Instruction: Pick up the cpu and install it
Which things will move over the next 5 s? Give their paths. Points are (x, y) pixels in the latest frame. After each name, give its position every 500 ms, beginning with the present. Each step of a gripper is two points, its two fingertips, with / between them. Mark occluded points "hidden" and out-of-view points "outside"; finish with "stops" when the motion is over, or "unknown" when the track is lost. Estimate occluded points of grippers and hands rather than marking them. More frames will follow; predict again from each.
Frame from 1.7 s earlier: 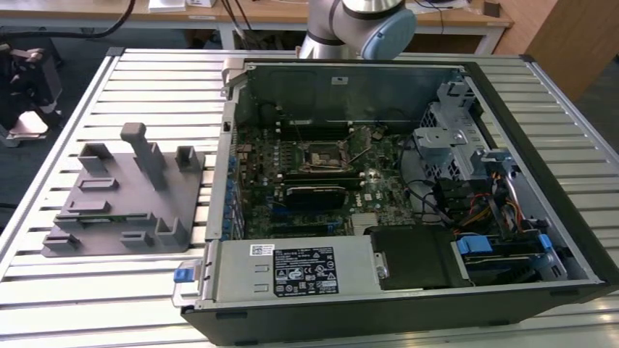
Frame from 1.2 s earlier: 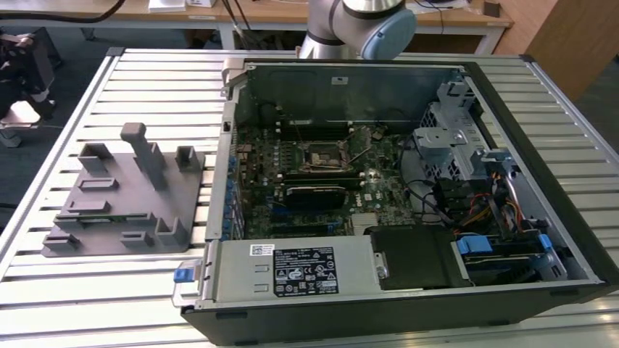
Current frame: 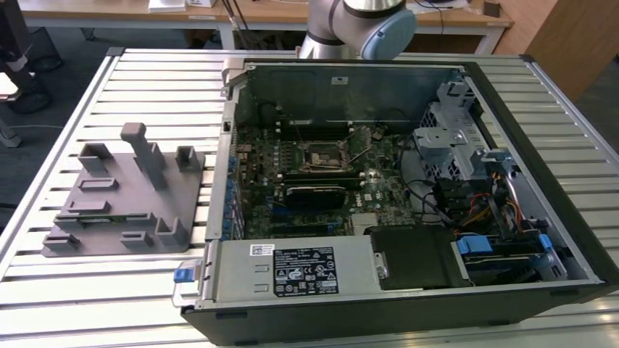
silver square CPU: (2, 88) (1, 85) (0, 83) (1, 82) (4, 82) (9, 82) (15, 82) (19, 82) (23, 82) (28, 82) (33, 82)
gripper: (39, 101)/(1, 102) (36, 97)/outside (35, 97)/outside (38, 97)/outside (43, 97)/(5, 98) (49, 96)/(10, 98) (54, 96)/(16, 98) (59, 96)/(21, 98) (63, 96)/(25, 97) (67, 96)/(28, 97) (71, 96)/(33, 97)

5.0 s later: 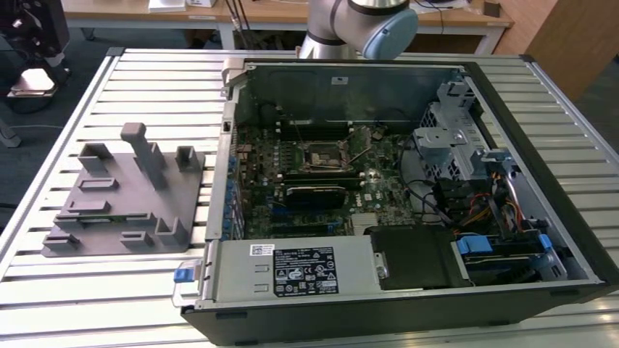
silver square CPU: (33, 82) (38, 82) (43, 82) (48, 82) (52, 82) (56, 82) (60, 82) (65, 82) (69, 82) (73, 82) (78, 82)
gripper: (71, 96)/(33, 97) (76, 96)/(38, 97) (81, 96)/(43, 97) (85, 96)/(48, 97) (89, 96)/(51, 97) (92, 96)/(55, 97) (96, 96)/(59, 97) (100, 96)/(63, 97) (104, 96)/(66, 97) (108, 96)/(70, 97) (111, 96)/(74, 97)

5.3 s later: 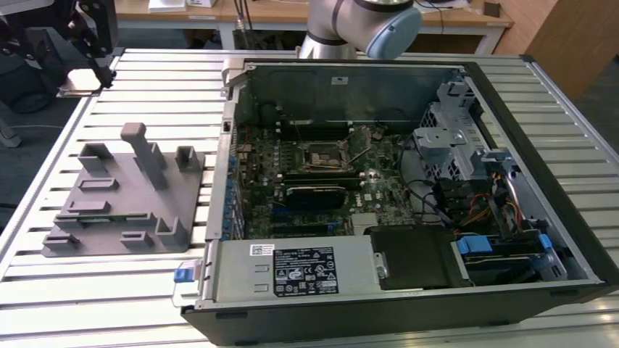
silver square CPU: (81, 82) (90, 82) (102, 82) (118, 82) (131, 82) (145, 83) (158, 83) (176, 84) (196, 84) (216, 85) (235, 86)
gripper: (114, 96)/(76, 97) (120, 96)/(83, 97) (132, 96)/(95, 97) (147, 96)/(110, 97) (161, 96)/(125, 97) (171, 96)/(135, 97) (183, 96)/(147, 97) (200, 96)/(164, 97) (218, 97)/(183, 98) (237, 98)/(202, 99) (255, 99)/(220, 100)

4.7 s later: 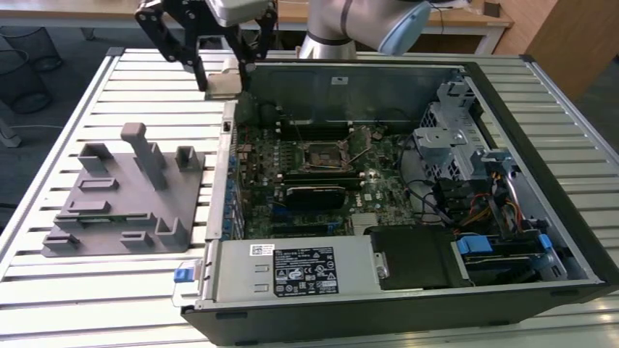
silver square CPU: (223, 85) (243, 86) (261, 87) (280, 86) (293, 83) (306, 80) (318, 77) (329, 78) (339, 78) (345, 78) (345, 79)
gripper: (244, 98)/(209, 99) (261, 99)/(228, 101) (279, 99)/(245, 101) (295, 98)/(262, 100) (309, 96)/(277, 97) (318, 91)/(286, 92) (331, 89)/(300, 90) (345, 89)/(315, 90) (356, 89)/(326, 90) stops

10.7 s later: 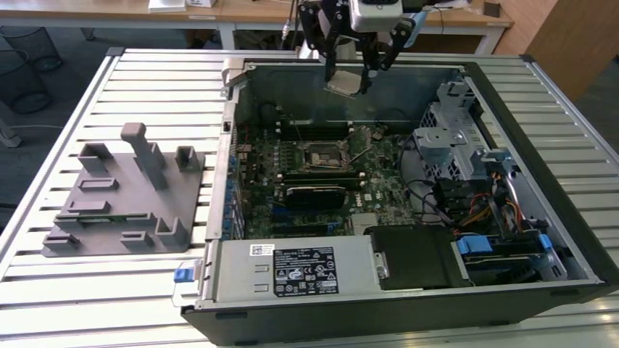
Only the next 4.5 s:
gripper: (359, 99)/(330, 90) (358, 100)/(330, 90) (358, 101)/(331, 90) (357, 103)/(332, 90) (356, 104)/(332, 90) (355, 106)/(333, 91) (353, 108)/(334, 92) (352, 110)/(334, 93) stops

